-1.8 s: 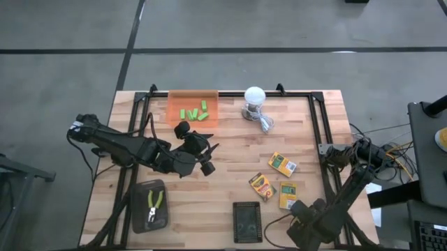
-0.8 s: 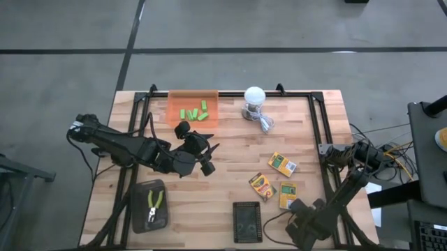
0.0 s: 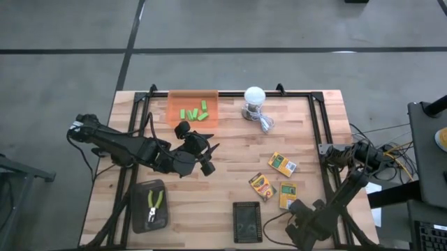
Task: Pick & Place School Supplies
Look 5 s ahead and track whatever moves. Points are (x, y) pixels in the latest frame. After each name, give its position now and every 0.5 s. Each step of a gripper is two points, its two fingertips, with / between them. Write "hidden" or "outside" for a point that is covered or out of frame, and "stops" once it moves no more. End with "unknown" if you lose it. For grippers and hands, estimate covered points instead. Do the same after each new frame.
green-handled pliers: hidden hidden hidden (269, 192) (258, 175) (249, 164) (244, 164) (238, 164) stops
robot's left gripper: (213, 134)/(219, 142) (213, 134)/(219, 142) (214, 132)/(219, 141) (216, 136)/(221, 145) (224, 156)/(226, 166) (233, 167)/(232, 179) (235, 164)/(234, 176) (235, 164)/(234, 176) (235, 164)/(234, 176) (235, 168)/(235, 172) (235, 168)/(235, 172)
robot's right gripper: (303, 222)/(305, 221) (301, 225)/(303, 224) (285, 217)/(287, 215) (266, 183)/(268, 181) (254, 158)/(256, 156) (245, 157)/(248, 155) (241, 157)/(243, 155) (236, 156)/(238, 153) stops

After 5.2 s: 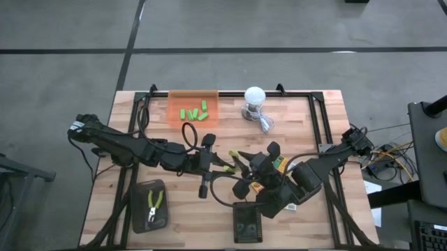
green-handled pliers: (235, 164) (234, 163) (233, 163) (233, 163) (233, 163) (231, 163) (218, 158) (191, 144) (166, 157) (156, 174) hidden
robot's left gripper: (235, 168)/(234, 172) (235, 168)/(234, 172) (235, 168)/(234, 172) (235, 168)/(235, 172) (235, 168)/(234, 172) (234, 168)/(233, 172) (224, 165)/(223, 168) (199, 146)/(200, 149) (171, 150)/(173, 152) (156, 164)/(158, 165) (150, 180)/(152, 182)
robot's right gripper: (235, 156)/(238, 152) (233, 158)/(240, 150) (232, 159)/(242, 148) (237, 160)/(247, 149) (250, 174)/(257, 160) (263, 174)/(270, 161) (262, 175)/(271, 161) (262, 174)/(270, 160) (260, 170)/(268, 157) (259, 166)/(268, 154) (257, 162)/(267, 151)

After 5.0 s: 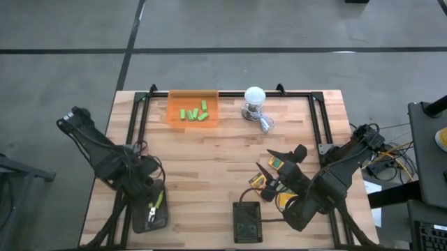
robot's left gripper: (150, 180)/(152, 182) (162, 195)/(164, 197) (157, 195)/(159, 196) (157, 198)/(159, 199) (154, 203)/(156, 205) (153, 203)/(156, 205) (152, 204)/(155, 206) (151, 203)/(157, 207) (146, 207)/(153, 211) (148, 209)/(155, 212) (165, 195)/(170, 197)

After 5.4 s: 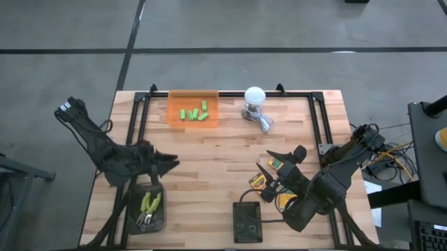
robot's left gripper: (178, 158)/(180, 163) (178, 145)/(180, 154) (178, 132)/(179, 141) (181, 135)/(180, 145) (181, 135)/(181, 145) (174, 120)/(175, 132) (170, 124)/(168, 137) (184, 132)/(182, 144) (193, 125)/(193, 136) (195, 125)/(195, 136) (197, 113)/(198, 123)
robot's right gripper: (257, 163)/(266, 152) (257, 165)/(266, 153) (258, 163)/(267, 154) (263, 175)/(274, 170) (248, 178)/(258, 172) (265, 165)/(276, 164) (267, 156)/(278, 155) (265, 150)/(277, 150) (260, 150)/(271, 150) (259, 150)/(270, 150) (254, 147)/(266, 148)

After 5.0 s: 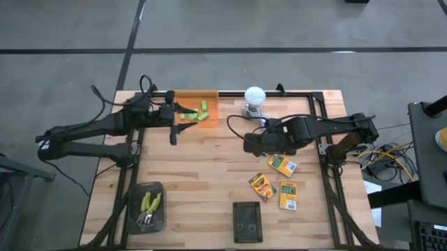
robot's right gripper: (254, 147)/(266, 148) (244, 144)/(254, 146) (249, 141)/(261, 143) (259, 146)/(270, 147) (258, 153)/(268, 155) (258, 150)/(268, 150) (261, 135)/(274, 136) (269, 143)/(280, 139) (258, 150)/(267, 142) (257, 153)/(266, 147) (267, 159)/(275, 153)

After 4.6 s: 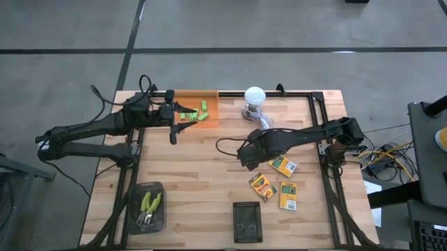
robot's right gripper: (258, 153)/(267, 147) (268, 160)/(276, 154) (268, 164)/(277, 161) (267, 159)/(276, 157) (270, 161)/(279, 160) (268, 159)/(277, 158) (270, 160)/(279, 159) (272, 167)/(281, 165) (274, 168)/(279, 167) (276, 168)/(276, 168) (273, 167)/(273, 167)

